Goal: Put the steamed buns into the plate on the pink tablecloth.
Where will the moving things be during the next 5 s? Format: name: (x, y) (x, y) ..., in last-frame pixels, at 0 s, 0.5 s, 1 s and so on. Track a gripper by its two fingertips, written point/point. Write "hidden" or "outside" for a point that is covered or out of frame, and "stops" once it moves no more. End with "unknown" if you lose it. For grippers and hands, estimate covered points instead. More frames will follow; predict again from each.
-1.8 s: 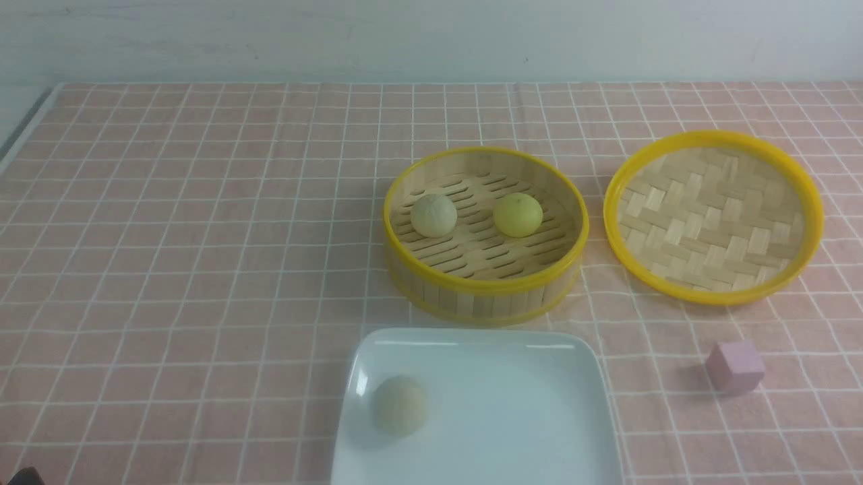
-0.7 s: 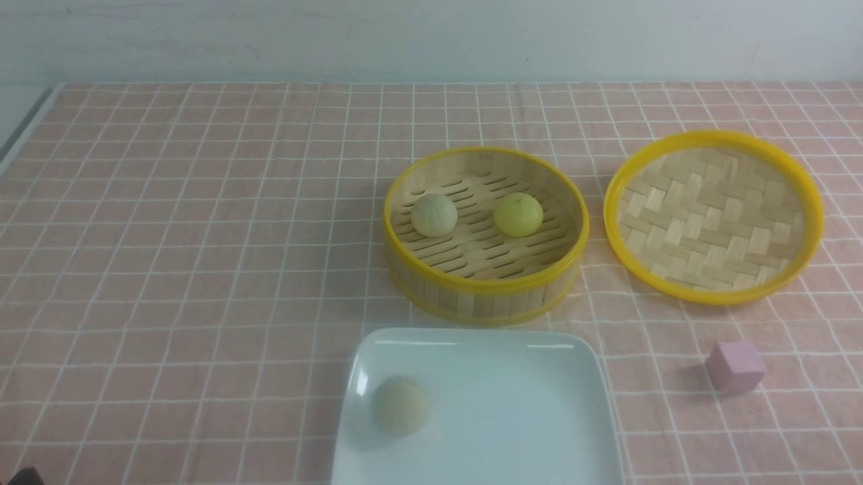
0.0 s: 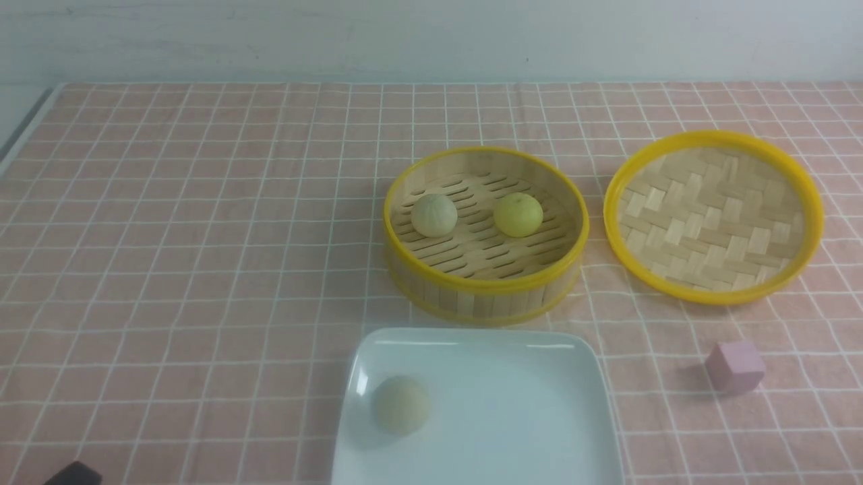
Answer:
yellow steamed bun: (518, 214) (518, 214) (518, 214) (518, 214) (518, 214) (516, 218) (537, 330) (554, 419) stops
robot's left gripper: outside/(72, 480) outside/(105, 470) (110, 425)/(110, 424) (167, 447)/(168, 446) (165, 435)/(170, 433) (164, 435)/(171, 432) (163, 437)/(172, 433) (161, 419)/(172, 415) (151, 427)/(164, 421) (209, 353)/(214, 351) (426, 255)/(433, 255)
robot's right gripper: outside outside outside (621, 373)/(628, 372) (511, 193)/(545, 186) (509, 205)/(514, 204) (569, 228)/(571, 227) (534, 405)/(555, 401) (626, 330)/(663, 317) outside outside

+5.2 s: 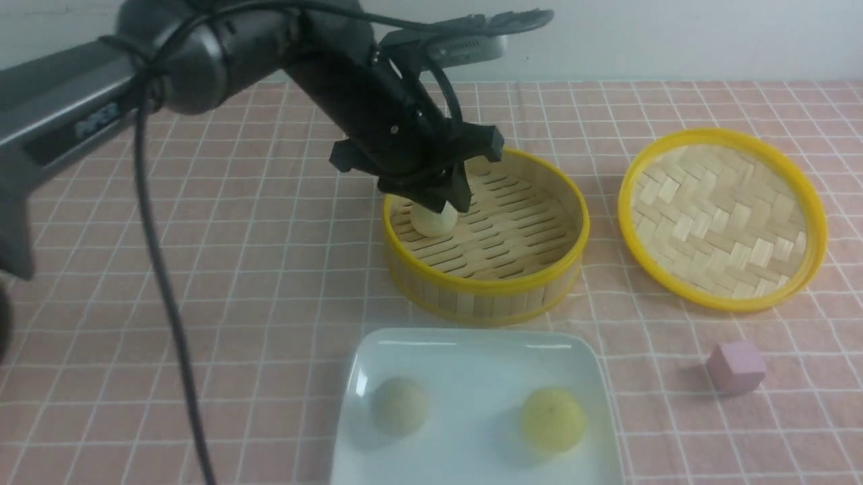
white steamed bun: (433, 214) (430, 218) (427, 221) (467, 145) (467, 395) (463, 402) stops
robot's left gripper: (447, 204)/(469, 204) (424, 208)/(452, 211) (432, 218)/(434, 218) (460, 143)/(463, 144) (470, 394)/(474, 396) (447, 393)/(486, 407) (443, 325)/(488, 342) (447, 326)/(480, 338) (448, 325)/(479, 336) (449, 321)/(479, 332) (420, 249)/(453, 260)

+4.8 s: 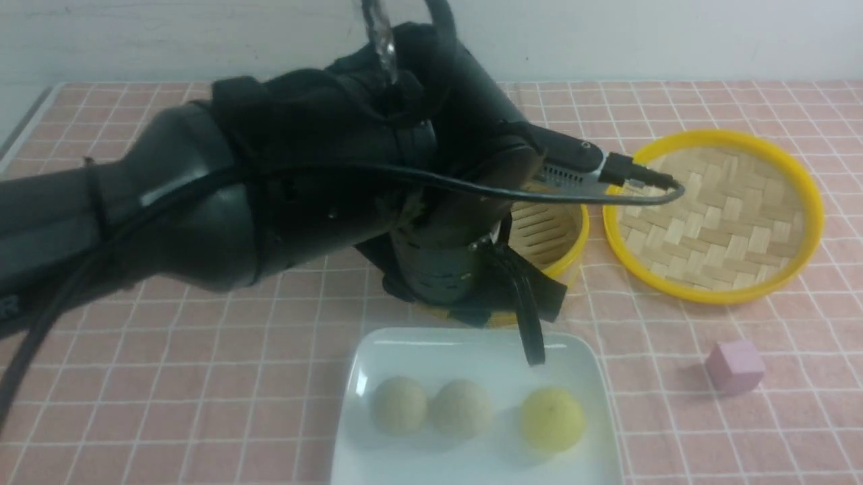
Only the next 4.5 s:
robot's left gripper: (436, 295)/(467, 307) (336, 179)/(375, 190) (85, 177)/(85, 177) (174, 330)/(175, 330) (163, 389)/(166, 389) (150, 396)/(154, 397) outside/(5, 474) outside outside outside

